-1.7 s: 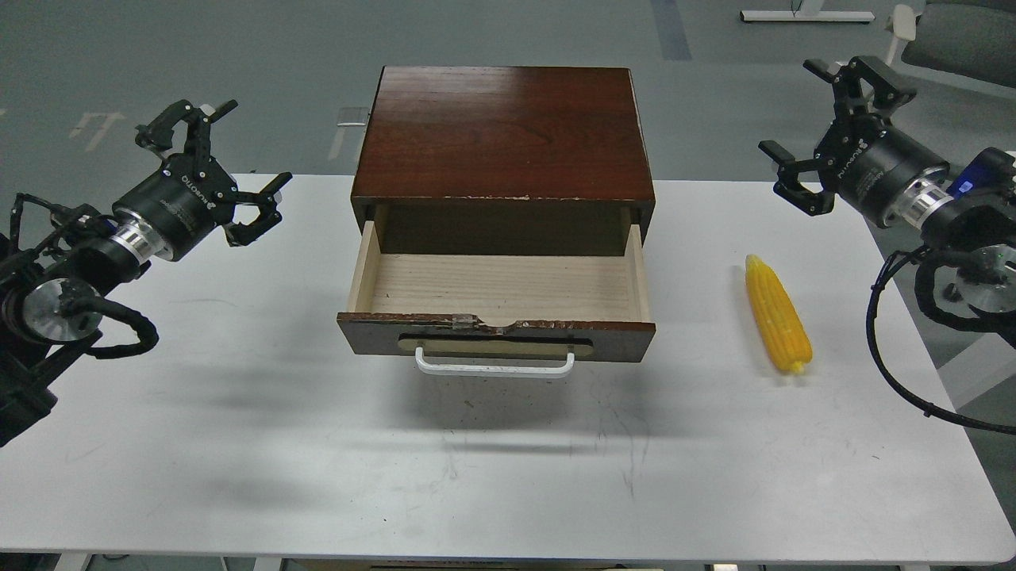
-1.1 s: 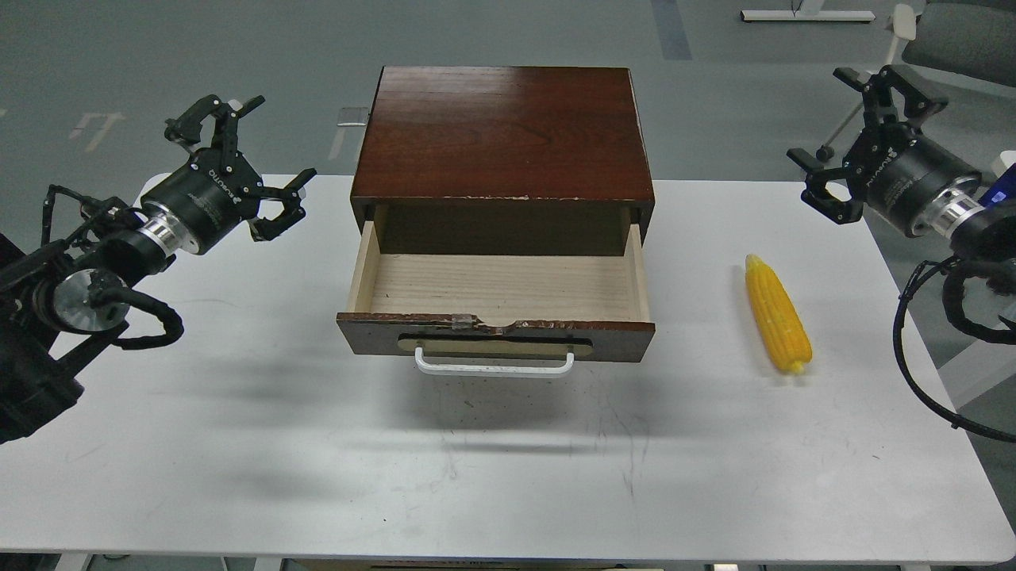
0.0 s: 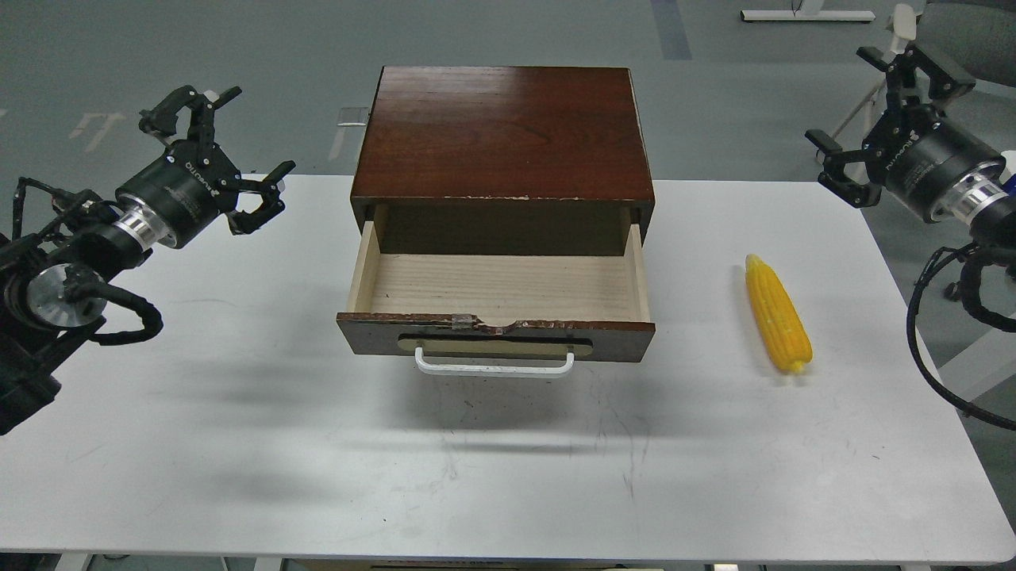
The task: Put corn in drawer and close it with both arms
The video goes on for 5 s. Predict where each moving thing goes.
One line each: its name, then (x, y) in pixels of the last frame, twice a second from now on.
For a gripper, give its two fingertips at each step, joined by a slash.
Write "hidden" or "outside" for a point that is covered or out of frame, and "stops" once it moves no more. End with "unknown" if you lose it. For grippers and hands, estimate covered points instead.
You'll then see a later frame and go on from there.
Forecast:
yellow corn cob: (778, 314) (778, 314) (778, 314) (778, 314) (778, 314) (774, 316) (768, 318) (724, 214) (583, 141) (507, 214) (490, 260)
robot's left gripper: (221, 75)/(276, 142) (230, 77)/(284, 144) (235, 76)/(290, 142) (238, 75)/(293, 141) (243, 77)/(298, 143) (231, 72)/(287, 138) (232, 74)/(288, 140) (230, 72)/(285, 139) (229, 72)/(285, 138) (227, 71)/(283, 137) (213, 65)/(271, 131)
robot's right gripper: (873, 37)/(820, 114) (884, 77)/(895, 131) (927, 51)/(936, 110) (843, 201)/(885, 235) (800, 260)/(851, 272) (758, 282)/(807, 282) (752, 298)/(783, 298) (760, 264)/(760, 264) (611, 93)/(611, 93) (531, 227)/(531, 227) (514, 297)/(510, 219)

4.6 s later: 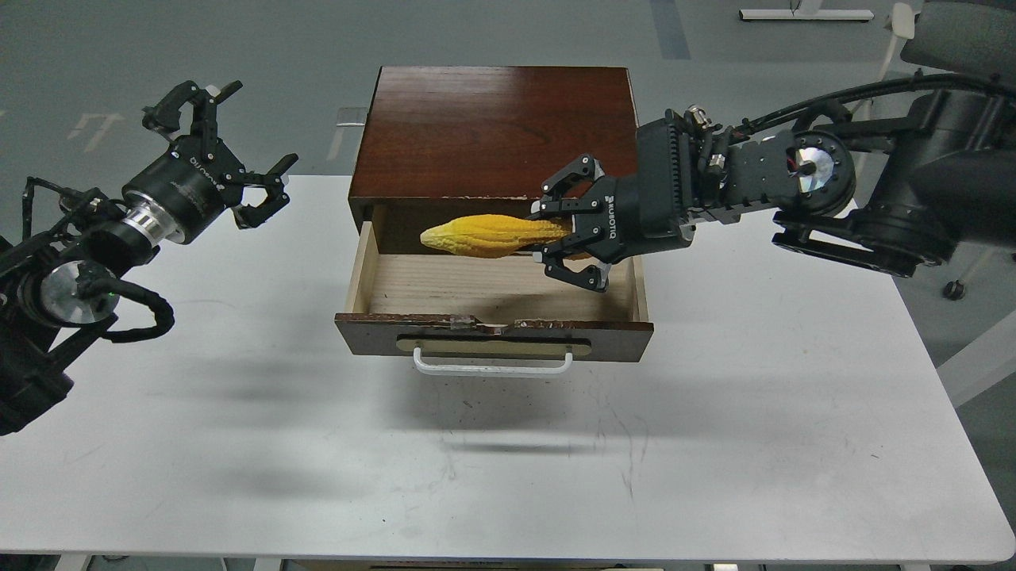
yellow corn cob: (498, 236) (487, 266) (485, 288) (488, 303) stops
robot's left gripper: (226, 71)/(282, 137) (210, 65)/(268, 131) (211, 65)/(269, 132) (214, 66)/(272, 133) (218, 67)/(275, 134) (213, 49)/(275, 115) (214, 46)/(271, 113) outside/(229, 61) outside (292, 35)/(292, 35) (342, 216)/(342, 216)
robot's right gripper: (521, 229)/(521, 229) (514, 299)/(511, 222) (508, 296)/(507, 217) (441, 25)/(495, 0) outside (792, 13)/(759, 92) (792, 90)/(764, 162) (810, 107)/(783, 178) (821, 115)/(793, 185) (831, 119)/(803, 188) (845, 123)/(816, 192)

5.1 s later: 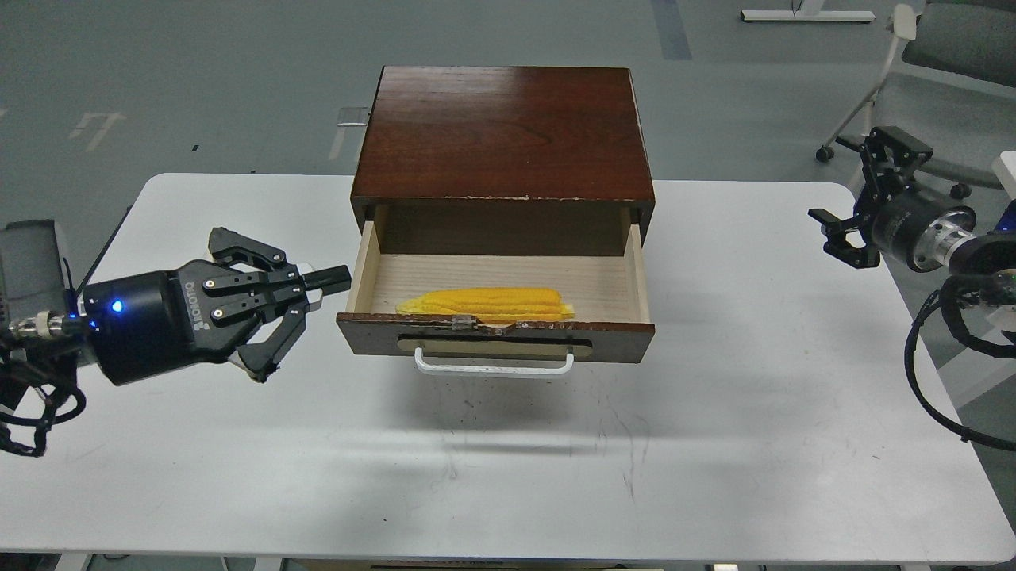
robot's left gripper: (347, 263)/(347, 263) (357, 375)/(357, 375) (422, 427)/(422, 427) (435, 395)/(435, 395) (453, 394)/(453, 394) (466, 388)/(466, 388) (469, 387)/(469, 387) (473, 382)/(473, 382) (469, 384)/(469, 384) (474, 367)/(474, 367) (470, 375)/(470, 375)
robot's right gripper: (851, 126)/(822, 194) (861, 132)/(832, 200) (862, 136)/(833, 203) (861, 137)/(833, 204) (866, 138)/(838, 205) (872, 139)/(843, 205) (870, 140)/(842, 207) (871, 138)/(843, 205) (871, 140)/(843, 207) stops

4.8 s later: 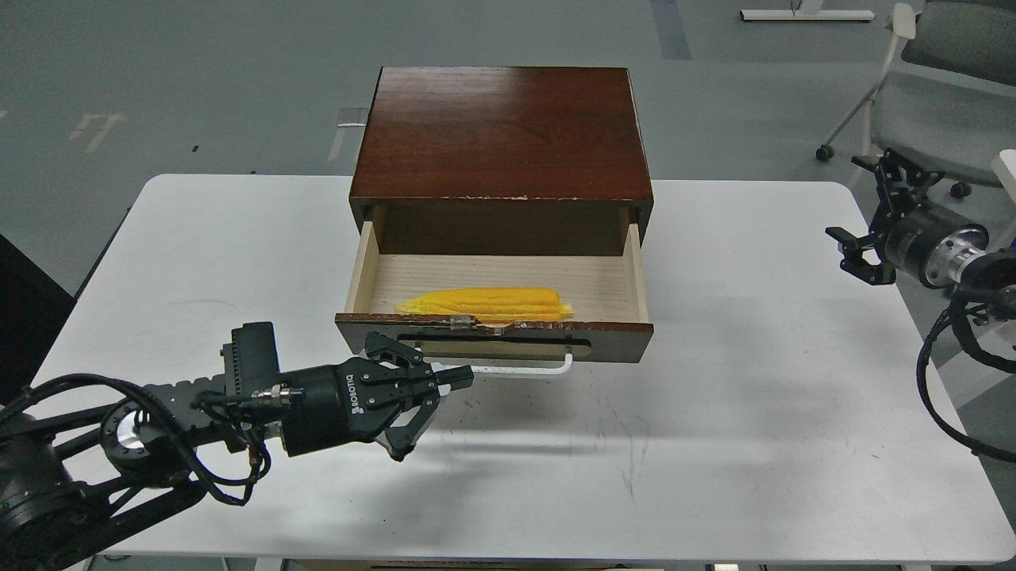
yellow corn cob: (487, 306) (487, 306) (487, 287) (490, 269) (489, 257) (489, 245) (491, 237) (491, 217) hidden hidden hidden
wooden drawer with white handle: (497, 290) (497, 290) (497, 278) (500, 265) (499, 252) (500, 239) (500, 227) (500, 210) (502, 199) stops
robot's left gripper: (472, 373)/(472, 373) (465, 373)/(465, 373) (466, 355)/(466, 355) (478, 338)/(478, 338) (478, 318)/(478, 318) (477, 302)/(477, 302) (475, 287)/(475, 287) (472, 266)/(472, 266) (468, 247)/(468, 247) (474, 245)/(474, 245) (443, 266)/(443, 266)

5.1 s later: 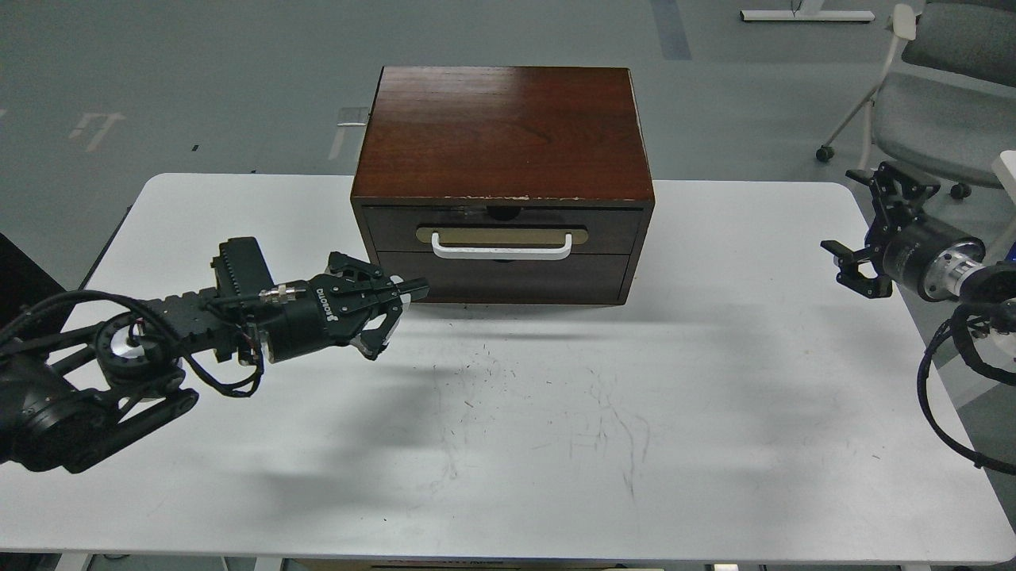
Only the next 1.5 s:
robot's left gripper: (435, 273)/(435, 273) (325, 195)/(323, 194) (252, 61)/(251, 64) (185, 71)/(208, 130)
robot's right gripper: (862, 162)/(836, 227) (865, 148)/(837, 214) (863, 103)/(832, 173) (832, 45)/(788, 116)

